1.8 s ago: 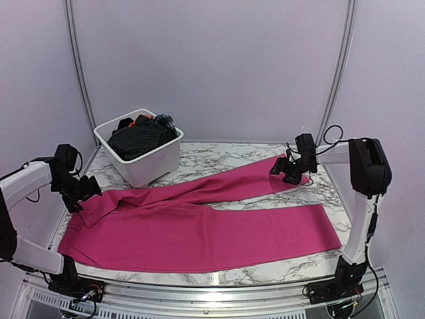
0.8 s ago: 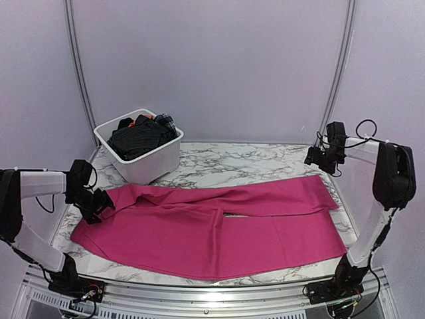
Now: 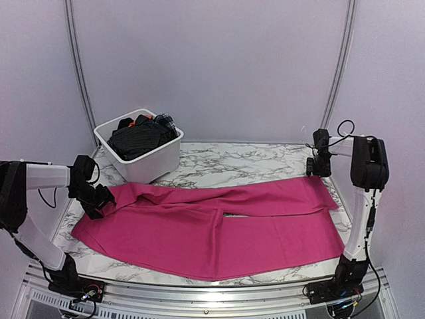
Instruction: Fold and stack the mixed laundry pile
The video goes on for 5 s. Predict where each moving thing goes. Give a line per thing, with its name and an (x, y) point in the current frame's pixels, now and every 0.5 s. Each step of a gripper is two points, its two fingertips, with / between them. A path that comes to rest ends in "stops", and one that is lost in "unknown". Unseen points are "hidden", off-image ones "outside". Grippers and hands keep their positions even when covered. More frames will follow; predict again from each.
pink trousers: (209, 228) (209, 228) (209, 228) (207, 229) (204, 231) (201, 232) (199, 220) (199, 219) (204, 215) (202, 218) (201, 219)
robot's left gripper: (102, 215)/(115, 203) (100, 215)/(113, 202) (102, 213)/(113, 204) (104, 189)/(104, 189) (81, 183)/(81, 183) (85, 215)/(85, 214) (91, 215)/(92, 215) (89, 204)/(89, 204) (90, 198)/(90, 198) stops
robot's right gripper: (309, 175)/(320, 176) (314, 176)/(314, 176) (313, 176)/(313, 176) (317, 157)/(317, 157) (346, 155)/(346, 155) (325, 209)/(325, 209) (315, 199)/(315, 199) (329, 202)/(329, 202) (295, 146)/(295, 146) (289, 168)/(289, 168) (290, 198)/(290, 198)

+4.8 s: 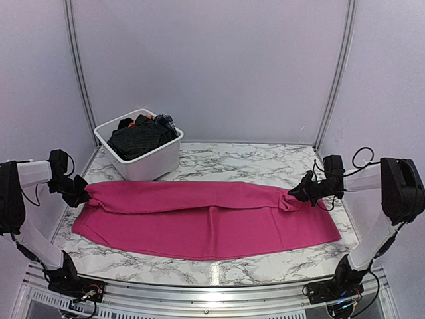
pink trousers: (201, 219) (201, 219) (205, 215) (209, 210) (205, 217) (205, 215) (206, 214) (206, 213) (206, 220) (204, 223) (201, 223)
robot's left gripper: (90, 198)/(90, 198) (90, 198)/(90, 198) (90, 199)/(90, 199) (90, 199)/(90, 198) (90, 198)/(90, 198) (90, 200)/(90, 200) (89, 192)/(90, 192) (79, 180)/(79, 180) (73, 216)/(74, 215) (60, 231)/(71, 214) (83, 212)/(97, 198)
robot's right gripper: (288, 193)/(288, 193) (297, 209)/(297, 209) (296, 163)/(296, 163) (291, 160)/(291, 160) (292, 203)/(292, 203) (295, 205)/(295, 205) (314, 200)/(314, 200) (346, 180)/(346, 180) (348, 205)/(348, 205) (346, 199)/(355, 212) (332, 168)/(344, 180)

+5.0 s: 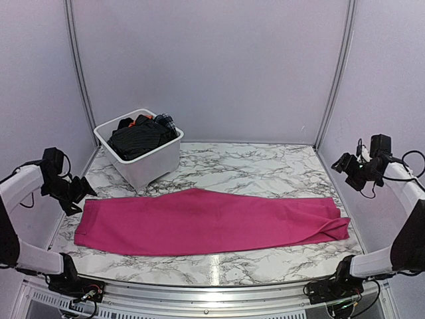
robot's left gripper: (81, 210)/(95, 194) (74, 226)/(82, 214) (71, 207)/(83, 193) (89, 208)/(104, 197) (86, 210)/(101, 200) (80, 210)/(99, 196) (83, 221)/(102, 207) (69, 216)/(85, 199) (82, 211)/(93, 199) (72, 210)/(85, 195) (76, 248)/(88, 231)
robot's right gripper: (333, 167)/(345, 179) (331, 177)/(344, 188) (330, 199)/(342, 207) (331, 210)/(336, 213) (337, 185)/(337, 185) (332, 179)/(341, 184) (295, 197)/(304, 202) (295, 204)/(302, 208) (290, 207)/(297, 211) (289, 211)/(295, 214) (297, 209)/(302, 212)

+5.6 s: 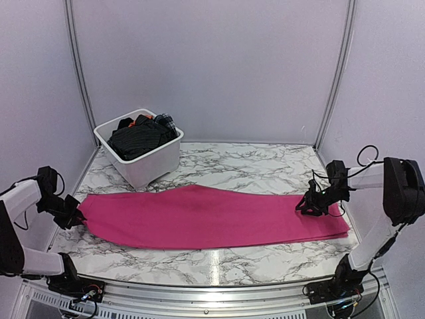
pink trousers: (207, 218) (207, 213) (206, 213) (206, 213) (207, 219) (208, 228) stops
robot's left gripper: (83, 222)/(85, 220) (80, 202)/(86, 192) (82, 219)/(91, 205) (102, 203)/(111, 195) (102, 215)/(109, 208) (93, 215)/(104, 201) (84, 213)/(96, 198) (82, 218)/(95, 203) (83, 218)/(95, 205) (85, 217)/(97, 205) (81, 222)/(95, 205)
robot's right gripper: (297, 209)/(303, 212) (298, 208)/(303, 212) (298, 208)/(303, 212) (277, 192)/(283, 194) (268, 215)/(273, 216) (270, 207)/(276, 209) (216, 166)/(223, 167) (196, 193)/(205, 193) (191, 190)/(194, 191) (197, 192)/(197, 192) (211, 191)/(211, 191)

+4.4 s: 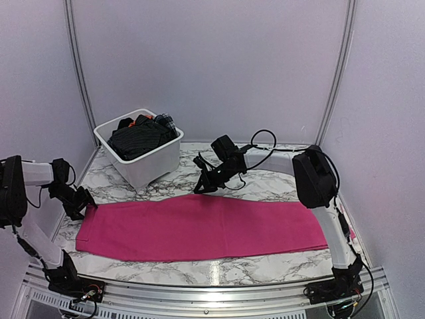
pink trousers: (209, 228) (209, 228) (209, 228) (209, 228) (221, 223) (229, 218) stops
robot's left gripper: (85, 217)/(97, 206) (81, 221)/(96, 204) (80, 224)/(95, 206) (80, 222)/(94, 204) (80, 220)/(95, 202) (92, 231)/(105, 216) (105, 219)/(109, 213) (102, 222)/(111, 208) (106, 214)/(114, 201) (114, 214)/(121, 200) (114, 205)/(122, 193)
robot's right gripper: (196, 192)/(196, 192) (210, 191)/(210, 191) (194, 180)/(202, 182) (193, 197)/(199, 196) (216, 196)/(216, 196) (222, 190)/(222, 190) (219, 191)/(219, 191) (212, 196)/(212, 196) stops

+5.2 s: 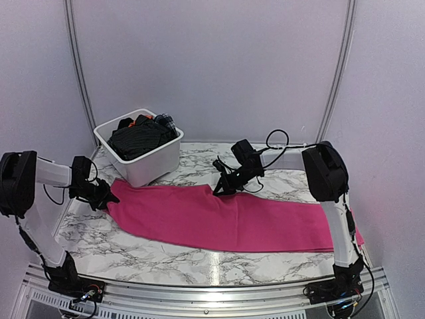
pink trousers: (228, 219) (226, 226) (226, 225) (226, 222) (228, 218) (229, 216) (225, 215) (224, 215) (224, 215) (208, 213) (197, 212)
robot's left gripper: (116, 203)/(118, 200) (105, 219)/(113, 208) (110, 211)/(117, 202) (109, 196)/(110, 196) (112, 188)/(112, 188) (114, 195)/(115, 195) (106, 196)/(112, 191) (77, 208)/(87, 198) (121, 190)/(131, 184) (96, 210)/(104, 202) (80, 212)/(96, 196)
robot's right gripper: (215, 195)/(215, 195) (217, 201)/(217, 201) (217, 201)/(217, 201) (225, 196)/(225, 196) (227, 185)/(227, 185) (225, 187)/(225, 187) (228, 173)/(239, 175) (254, 195)/(266, 196) (266, 214)/(278, 218) (259, 202)/(269, 206) (300, 174)/(310, 180)

